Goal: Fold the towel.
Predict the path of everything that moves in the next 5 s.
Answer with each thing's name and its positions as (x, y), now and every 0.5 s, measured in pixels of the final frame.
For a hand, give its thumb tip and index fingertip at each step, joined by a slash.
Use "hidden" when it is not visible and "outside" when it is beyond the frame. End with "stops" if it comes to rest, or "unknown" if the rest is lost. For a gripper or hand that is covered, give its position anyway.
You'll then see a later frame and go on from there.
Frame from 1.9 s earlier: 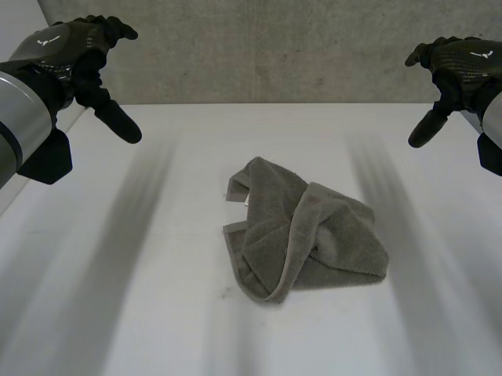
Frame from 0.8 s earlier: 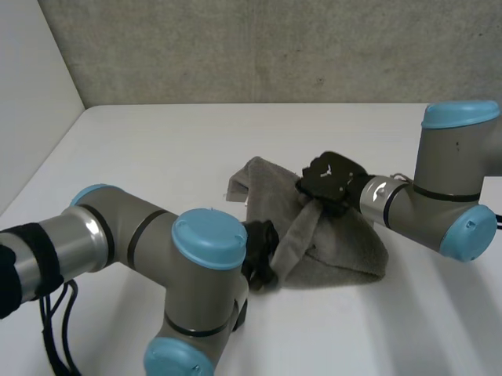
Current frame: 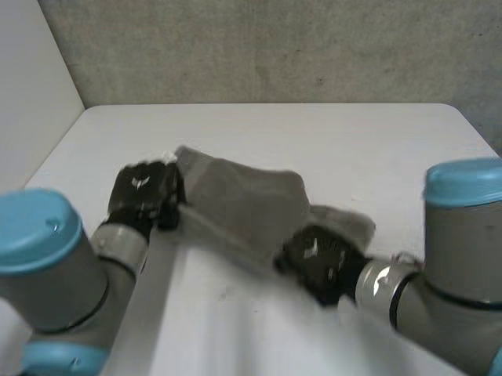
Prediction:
grey towel: (263, 218) (255, 232) (251, 233) (251, 229) (269, 221) (297, 214) (296, 191) (275, 94) (254, 147) (264, 183) (267, 203)
left robot hand: (173, 221)/(180, 205) (141, 234)/(149, 219) (134, 243)/(141, 228) (133, 238)/(140, 224) (144, 242)/(155, 209) (161, 255)/(177, 191) (166, 230)/(189, 182) (107, 45)/(113, 35) (128, 173)/(136, 151) (140, 215)/(156, 165) (161, 236)/(182, 177)
right robot hand: (292, 278)/(279, 265) (344, 232)/(311, 166) (342, 243)/(312, 202) (345, 215)/(325, 193) (390, 187)/(376, 169) (458, 177)/(447, 156) (466, 151)/(455, 130) (447, 46)/(437, 32) (382, 160)/(370, 144) (408, 200)/(398, 184) (417, 225)/(408, 211)

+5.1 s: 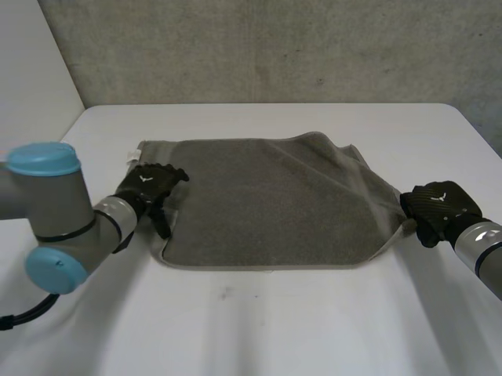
grey towel: (267, 203) (265, 203) (262, 203) (260, 203) (260, 203) (260, 203) (263, 198) (264, 194) (266, 221) (267, 214) (267, 216)
left robot hand: (166, 236)/(187, 179) (158, 245)/(174, 185) (121, 247)/(129, 180) (117, 274)/(133, 211) (123, 266)/(140, 221) (122, 270)/(140, 230) (120, 248)/(132, 223) (86, 211)/(95, 196) (97, 203)/(108, 187) (133, 198)/(144, 146) (117, 221)/(134, 149)
right robot hand: (416, 227)/(406, 212) (415, 228)/(406, 214) (416, 228)/(406, 214) (416, 229)/(406, 215) (416, 230)/(406, 216) (415, 230)/(406, 216) (418, 225)/(409, 211) (448, 199)/(436, 183) (441, 195)/(427, 180) (418, 196)/(391, 150) (426, 217)/(401, 166)

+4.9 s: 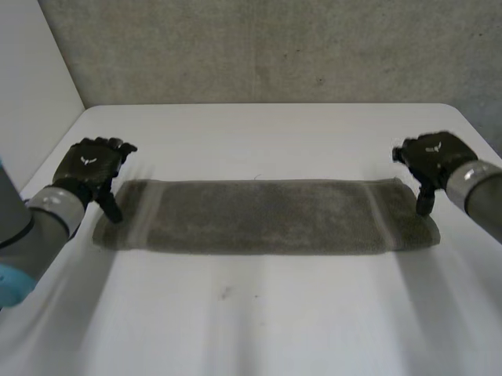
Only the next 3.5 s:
grey towel: (267, 216) (267, 216) (267, 216) (282, 217) (335, 226) (293, 228) stops
left robot hand: (117, 219)/(135, 149) (120, 229)/(127, 151) (122, 233)/(130, 155) (124, 227)/(132, 148) (136, 189)/(145, 104) (197, 168)/(206, 81) (215, 234)/(230, 159) (199, 190)/(209, 103)
right robot hand: (423, 213)/(396, 157) (442, 239)/(426, 208) (431, 251)/(413, 220) (431, 221)/(419, 203) (420, 169)/(403, 139) (275, 244)/(243, 210) (384, 252)/(363, 219) (372, 252)/(346, 213)

